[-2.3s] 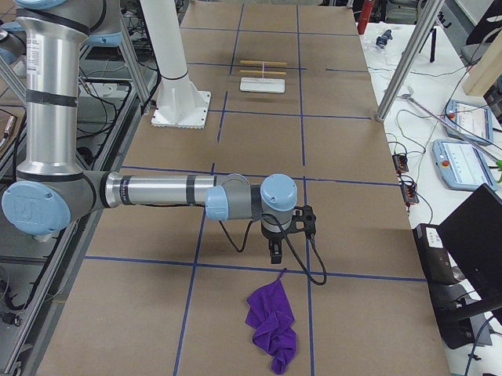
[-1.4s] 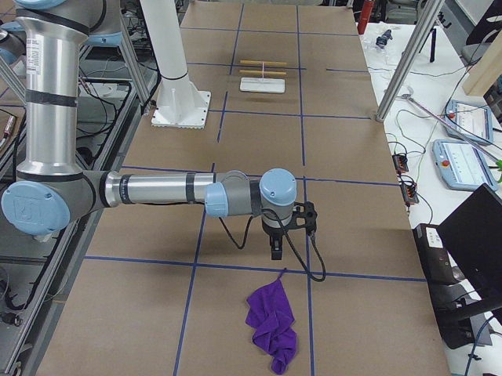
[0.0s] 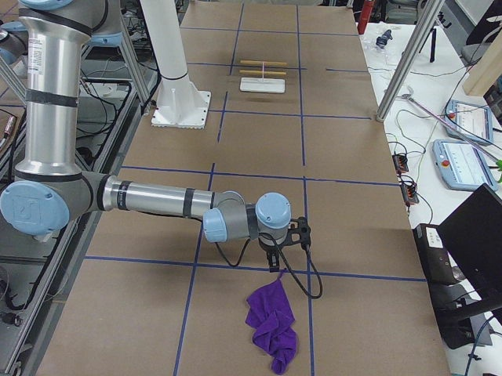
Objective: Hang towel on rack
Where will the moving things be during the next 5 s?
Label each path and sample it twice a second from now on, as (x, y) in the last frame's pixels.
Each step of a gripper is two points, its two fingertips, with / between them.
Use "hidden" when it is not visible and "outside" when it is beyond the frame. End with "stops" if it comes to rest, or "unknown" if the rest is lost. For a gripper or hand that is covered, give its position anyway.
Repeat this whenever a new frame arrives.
purple towel: (272, 323) (272, 323) (272, 323) (273, 324) (273, 324) (277, 310) (283, 288) (281, 239) (274, 176) (267, 113) (265, 94)
robot's left gripper: outside outside outside outside outside outside outside (287, 1)/(287, 1) (291, 10)/(293, 8) (300, 29)/(301, 27) (287, 46)/(295, 44)
robot's right gripper: (270, 242)/(273, 266) (272, 276)/(275, 298) (277, 301)/(280, 322) (272, 309)/(275, 330) (273, 315)/(274, 326) (289, 309)/(289, 310) (301, 266)/(301, 267) (288, 171)/(289, 171) (285, 108)/(285, 109) (274, 79)/(274, 79) (269, 67)/(269, 68)

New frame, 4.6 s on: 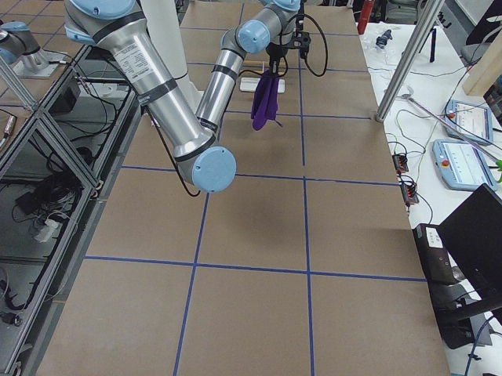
purple towel: (265, 99) (266, 93) (266, 86) (267, 82) (270, 82) (269, 81) (269, 82) (269, 82) (270, 82) (268, 81) (266, 77)
robot's left gripper: (298, 33)/(300, 32) (284, 48)/(293, 46) (277, 53)/(289, 51) (274, 57)/(288, 55) (272, 59)/(283, 58) (271, 60)/(280, 59) (273, 60)/(277, 60) (275, 60)/(275, 60) (275, 59)/(275, 59) (273, 57)/(273, 57) (266, 52)/(266, 52)
robot's right gripper: (272, 76)/(272, 76) (268, 66)/(268, 66) (267, 60)/(267, 60) (267, 56)/(267, 57) (269, 54)/(269, 55) (269, 54)/(269, 55) (268, 54)/(269, 55) (268, 54)/(268, 55) (269, 51)/(271, 59) (269, 53)/(272, 71) (274, 82)/(274, 101)

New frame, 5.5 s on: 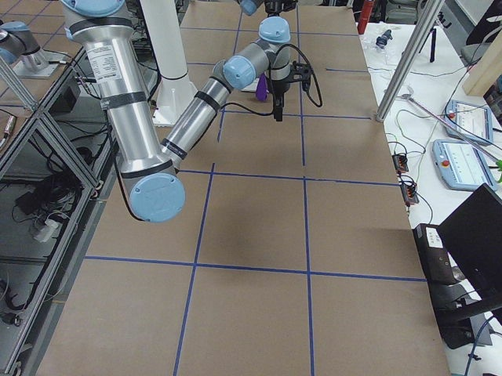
purple towel: (264, 72) (269, 70) (273, 70) (273, 72) stops
robot's left gripper: (272, 45)/(272, 45) (276, 40)/(276, 40) (277, 43)/(277, 43) (277, 45)/(277, 45) (277, 45)/(277, 45) (277, 45)/(277, 46) (276, 42)/(282, 44) (282, 29)/(284, 32) (290, 8)/(287, 14) outside/(285, 5) outside/(283, 5)
robot's right gripper: (281, 102)/(280, 121) (283, 107)/(282, 126) (285, 108)/(284, 128) (285, 110)/(285, 130) (287, 111)/(286, 131) (288, 110)/(287, 130) (290, 116)/(290, 136) (297, 151)/(301, 172) (300, 191)/(305, 215) (300, 212)/(304, 238) (297, 215)/(300, 242)

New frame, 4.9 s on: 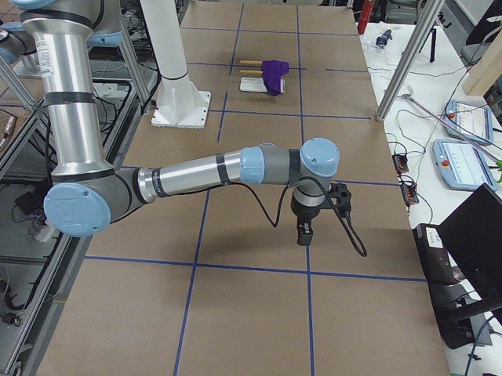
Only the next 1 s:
robot's right gripper: (298, 215)/(301, 242) (299, 210)/(300, 237) (299, 203)/(299, 230)

